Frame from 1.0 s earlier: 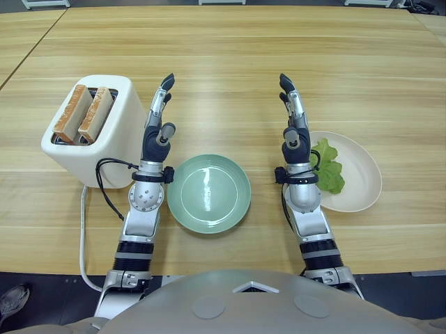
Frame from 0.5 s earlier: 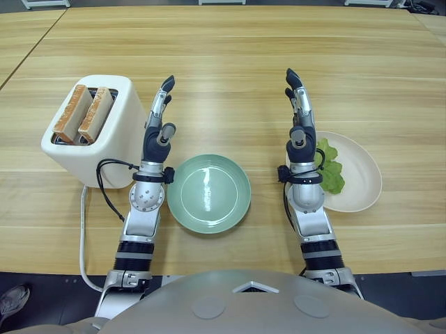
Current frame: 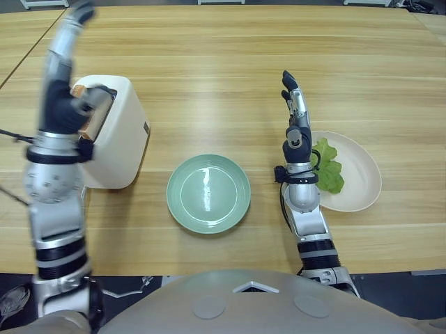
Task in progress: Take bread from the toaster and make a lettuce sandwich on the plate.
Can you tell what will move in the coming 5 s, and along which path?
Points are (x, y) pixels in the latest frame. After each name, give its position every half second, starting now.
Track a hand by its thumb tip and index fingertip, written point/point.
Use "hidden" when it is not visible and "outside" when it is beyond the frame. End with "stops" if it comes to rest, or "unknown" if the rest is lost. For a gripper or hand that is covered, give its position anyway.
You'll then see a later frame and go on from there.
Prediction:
slice of bread: (75, 117) (74, 117) (76, 118) (71, 118) (60, 79) (159, 107) (199, 152) (212, 189) (207, 187) stops
slice of bread: (98, 118) (98, 118) (98, 118) (93, 120) (93, 120) (91, 120) (90, 120) stops
green lettuce leaf: (324, 167) (324, 167) (324, 167) (324, 167) (324, 167) (320, 168) (321, 168) (313, 168) (266, 172) (223, 177) (199, 181)
beige plate: (337, 171) (337, 171) (337, 171) (337, 171) (337, 171) (335, 171) (334, 168) (335, 164) (341, 159) (346, 155) (346, 155)
left robot hand: (108, 91)/(91, 3) (71, 108)/(38, 86) (84, 106)/(52, 79) (72, 117)/(63, 100) (60, 67)/(51, 49) (152, 87)/(153, 72) (196, 131)/(198, 121) (212, 159)/(212, 152) (193, 111)/(197, 105) (173, 66)/(182, 60) (142, 39)/(142, 22)
right robot hand: (293, 131)/(285, 71) (286, 131)/(278, 72) (285, 131)/(277, 73) (285, 132)/(277, 75) (285, 132)/(278, 75) (297, 118)/(305, 68) (305, 143)/(314, 104) (302, 172)/(307, 144) (262, 175)/(259, 156) (224, 178)/(215, 164) (201, 191)/(186, 167)

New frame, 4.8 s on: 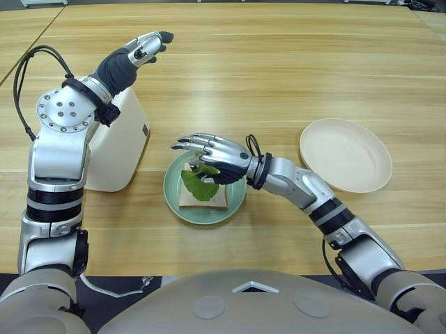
slice of bread: (204, 186) (204, 186) (204, 186) (204, 186) (204, 186) (204, 186) (207, 184) (210, 182) (208, 180) (230, 155) (227, 150)
slice of bread: (86, 120) (86, 120) (86, 120) (85, 113) (128, 85) (197, 154) (211, 172) (211, 172) (208, 169) (229, 144) (227, 139)
green lettuce leaf: (201, 180) (197, 184) (198, 183) (198, 183) (198, 183) (198, 183) (200, 183) (203, 184) (199, 179) (220, 158) (218, 150)
green plate: (205, 186) (205, 186) (205, 186) (205, 186) (205, 186) (205, 186) (206, 185) (208, 185) (207, 183) (227, 161) (225, 153)
left robot hand: (160, 42)/(172, 35) (116, 35)/(98, 1) (107, 111)/(77, 81) (94, 104)/(78, 84) (128, 68)/(121, 51) (198, 133)/(199, 120) (214, 153)/(216, 142) (214, 154)/(215, 145) (221, 130)/(222, 125) (171, 196)/(180, 189) (174, 179)/(183, 156)
right robot hand: (201, 180)/(192, 166) (200, 209)/(177, 170) (207, 175)/(185, 123) (211, 174)/(192, 122) (216, 165)/(201, 115) (257, 116)/(260, 67) (260, 158)/(244, 115) (251, 226)/(206, 189) (226, 229)/(196, 192) (239, 182)/(236, 173) (276, 170)/(272, 133)

